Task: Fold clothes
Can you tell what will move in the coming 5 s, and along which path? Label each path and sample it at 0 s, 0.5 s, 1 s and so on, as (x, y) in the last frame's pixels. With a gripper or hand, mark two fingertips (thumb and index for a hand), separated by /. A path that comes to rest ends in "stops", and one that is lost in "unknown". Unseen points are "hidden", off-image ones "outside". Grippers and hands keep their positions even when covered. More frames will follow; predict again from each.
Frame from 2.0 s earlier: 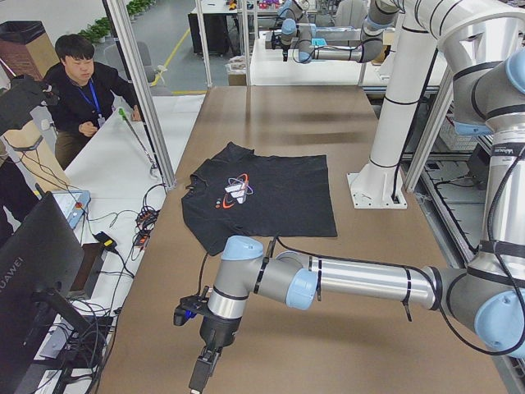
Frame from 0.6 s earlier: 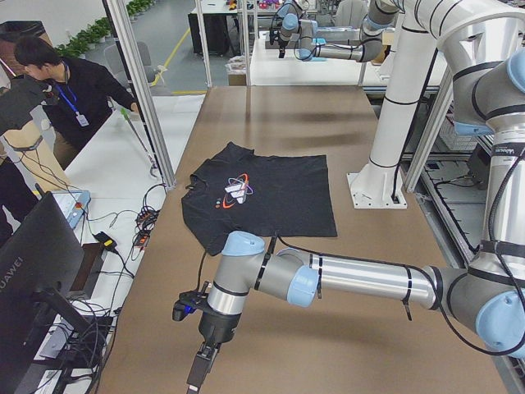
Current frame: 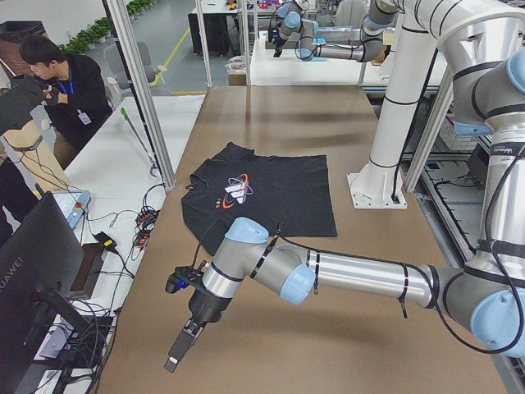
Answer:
left gripper: (167, 371)/(172, 366) (163, 342)/(168, 336) (160, 313)/(164, 308) (170, 300)/(174, 294) (180, 287)/(184, 282) (192, 274)/(196, 270) (203, 264)/(206, 259) (206, 261)/(209, 256) (208, 255)/(210, 253) (210, 242)/(212, 241) (214, 226)/(216, 224)
right gripper: (275, 57)/(278, 57) (268, 63)/(271, 62) (260, 70)/(264, 69) (251, 89)/(254, 87) (246, 104)/(249, 102) (246, 113)/(249, 112) (247, 121)/(250, 119) stops
hand on the right: (57, 96)/(52, 95) (54, 93)/(49, 92) (52, 92)/(48, 91) (70, 102)/(67, 104) (81, 108)/(78, 111) stops

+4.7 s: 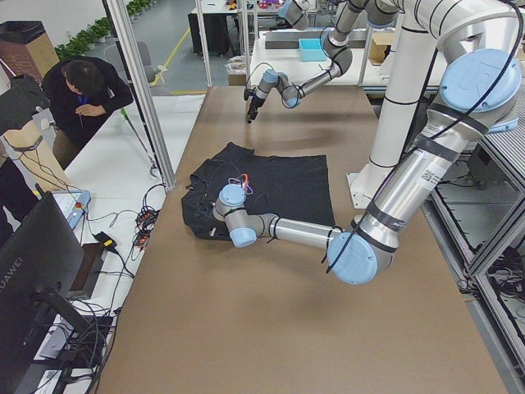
left gripper: (211, 236)/(212, 234) (216, 220)/(218, 219) (222, 205)/(223, 203) (226, 191)/(228, 190) stops
right gripper: (248, 123)/(250, 121) (248, 124)/(250, 122) (248, 124)/(251, 123) (248, 126)/(250, 124) (240, 133)/(243, 131) (233, 140)/(235, 138) (230, 144)/(233, 142) (229, 144)/(232, 143) (229, 143)/(231, 142) (227, 139)/(229, 138) (230, 148)/(232, 147)

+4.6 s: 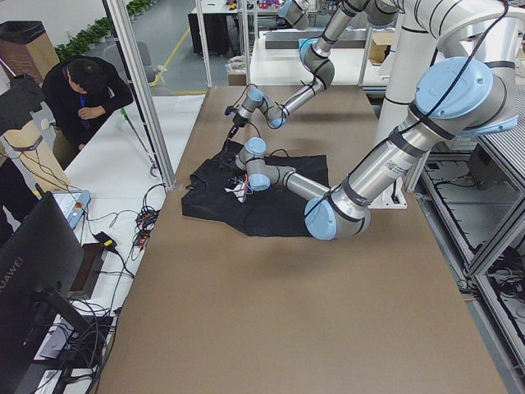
left gripper: (226, 190)/(228, 189) (225, 195)/(227, 192) (224, 199)/(226, 195) (222, 203)/(225, 198) (222, 203)/(225, 198) (227, 203)/(229, 198) (238, 203)/(240, 199) (269, 210)/(270, 205) (306, 219)/(306, 213) (327, 233)/(326, 228) (341, 247)/(340, 241)
right gripper: (227, 139)/(229, 138) (230, 150)/(232, 149) (233, 160)/(235, 160) (236, 170)/(238, 169) (236, 169)/(239, 167) (241, 164)/(245, 162) (253, 153)/(256, 151) (272, 148)/(276, 146) (293, 144)/(299, 143) (306, 144)/(313, 144) (317, 145)/(324, 144)
hand on the left: (83, 146)/(81, 150) (76, 150)/(76, 156) (69, 155)/(70, 162) (63, 158)/(65, 167) stops

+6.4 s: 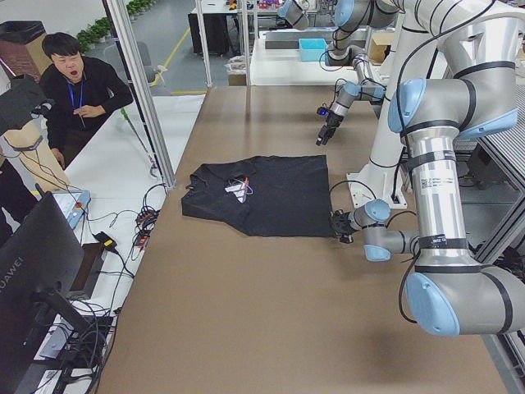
left gripper: (337, 240)/(336, 235) (336, 238)/(335, 235) (335, 237)/(335, 236) (334, 237)/(334, 235) (334, 237)/(334, 235) (334, 236)/(334, 235) (334, 236)/(334, 235) (334, 236)/(334, 235) (334, 236)/(334, 234) (336, 234)/(336, 232) (330, 218)/(330, 217)
right gripper: (317, 145)/(324, 144) (317, 145)/(324, 144) (317, 146)/(324, 145) (318, 149)/(324, 148) (318, 152)/(323, 152) (319, 155)/(323, 154) (320, 155)/(324, 154) (322, 155)/(324, 154) (323, 155)/(324, 154) (323, 154)/(325, 153) (319, 148)/(321, 147)

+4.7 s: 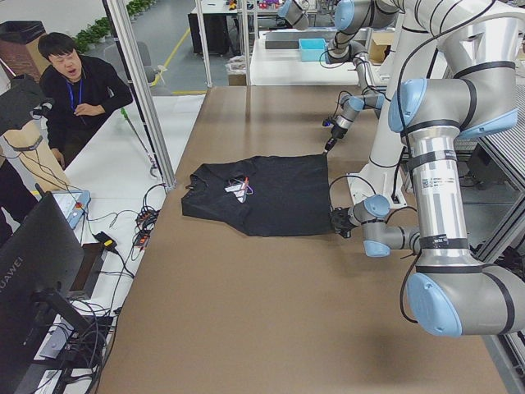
black printed T-shirt: (261, 195) (259, 192) (257, 189) (268, 183) (285, 182) (292, 188) (291, 190) (286, 190) (282, 191) (280, 194) (278, 195)
left gripper: (336, 233)/(336, 231) (326, 210)/(326, 208) (315, 186)/(316, 184) (326, 169)/(328, 167) (337, 169)/(338, 168) (324, 174)/(326, 172) (306, 179)/(307, 178) (285, 186)/(286, 184) (266, 195)/(268, 194) (255, 211)/(256, 209) (254, 219)/(256, 216)
right gripper: (323, 154)/(325, 153) (316, 145)/(318, 144) (310, 136)/(311, 135) (323, 128)/(324, 127) (334, 125)/(336, 125) (324, 125)/(325, 124) (309, 126)/(310, 125) (292, 127)/(293, 126) (277, 131)/(279, 130) (270, 141)/(272, 141) (266, 145)/(269, 144)

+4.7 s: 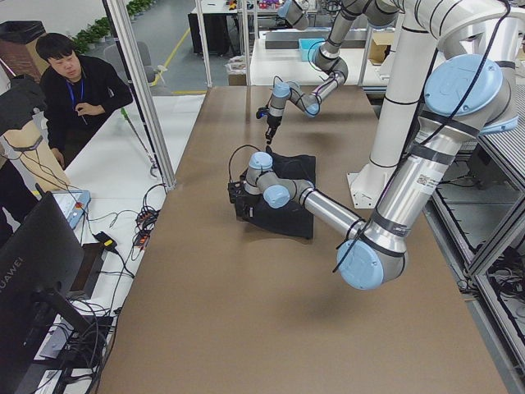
black printed T-shirt: (279, 195) (278, 195) (277, 195) (277, 195) (277, 195) (276, 195) (275, 195) (273, 195) (262, 194) (247, 192) (244, 194)
left gripper: (250, 217)/(252, 215) (256, 220)/(258, 217) (262, 224)/(265, 219) (280, 232)/(282, 227) (298, 240)/(300, 235) (301, 242)/(303, 237) (297, 241)/(299, 237) (294, 239)/(295, 237) (257, 228)/(259, 227) (212, 215)/(214, 214) (194, 217)/(196, 213)

